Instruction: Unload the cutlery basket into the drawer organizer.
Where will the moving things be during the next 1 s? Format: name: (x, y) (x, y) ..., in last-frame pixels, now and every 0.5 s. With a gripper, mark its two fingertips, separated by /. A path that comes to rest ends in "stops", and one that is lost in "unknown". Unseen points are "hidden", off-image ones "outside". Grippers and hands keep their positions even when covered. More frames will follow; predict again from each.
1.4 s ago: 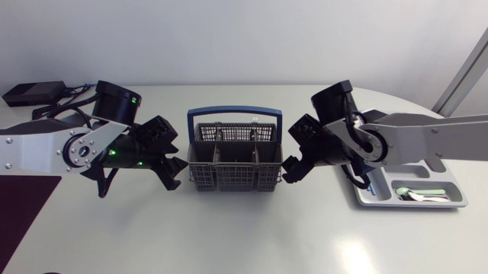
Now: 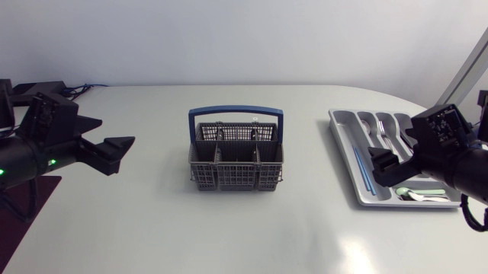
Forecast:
robot's left gripper: (102, 120)/(137, 139) (85, 130)/(124, 150) (73, 146)/(116, 163)
robot's right gripper: (366, 152)/(406, 133) (388, 159)/(433, 143) (388, 165)/(435, 157)

